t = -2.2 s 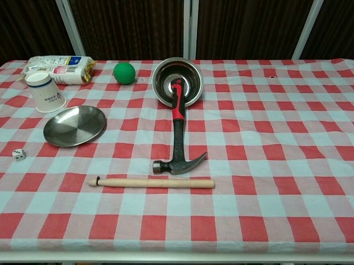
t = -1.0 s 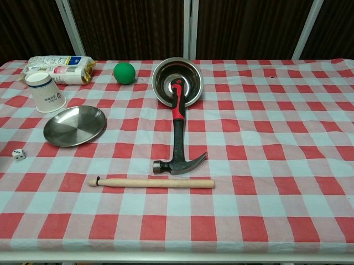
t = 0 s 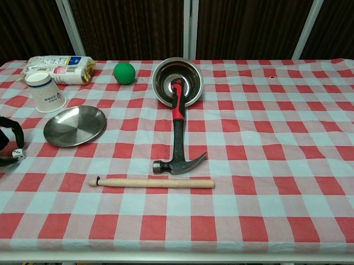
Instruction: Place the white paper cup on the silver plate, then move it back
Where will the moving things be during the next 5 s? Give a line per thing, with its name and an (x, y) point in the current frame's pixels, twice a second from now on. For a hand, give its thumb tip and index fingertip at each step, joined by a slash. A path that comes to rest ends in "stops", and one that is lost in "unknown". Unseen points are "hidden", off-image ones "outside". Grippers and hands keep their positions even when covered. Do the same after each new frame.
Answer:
white die: (19, 155) (21, 148) (51, 129) (67, 120) (72, 119) (72, 119) (72, 119) (72, 119) hidden hidden hidden
white paper cup: (46, 93) (46, 93) (46, 93) (46, 93) (46, 93) (46, 93) (46, 93) (50, 85) (66, 103) (73, 113) (74, 115)
black robot hand: (17, 160)/(20, 147) (22, 152)/(23, 142) (51, 133)/(53, 123) (52, 121)/(59, 99) (19, 103)/(22, 80) (27, 95)/(22, 77) (42, 91)/(35, 76) (48, 83)/(42, 66) (63, 103)/(60, 82) (69, 114)/(68, 92) (70, 116)/(69, 94)

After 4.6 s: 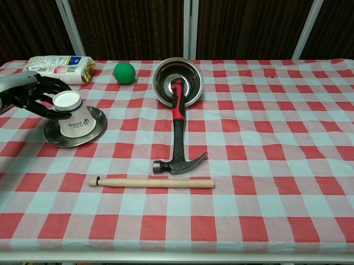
white paper cup: (74, 115) (74, 115) (73, 115) (68, 111) (67, 110) (68, 111) (65, 112) (64, 113) (66, 117) (67, 115) (64, 108)
black robot hand: (70, 115)/(69, 94) (70, 116)/(69, 94) (69, 115)/(68, 94) (64, 111)/(62, 90) (63, 111)/(61, 89) (64, 111)/(62, 90) (62, 111)/(59, 90) (61, 113)/(58, 92) (62, 116)/(60, 95) (63, 115)/(61, 94) (60, 108)/(57, 86)

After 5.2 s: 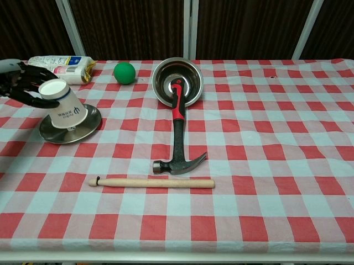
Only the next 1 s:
white paper cup: (63, 105) (24, 91) (27, 97)
black robot hand: (59, 104)/(56, 82) (24, 90)/(15, 71) (0, 97)/(3, 78)

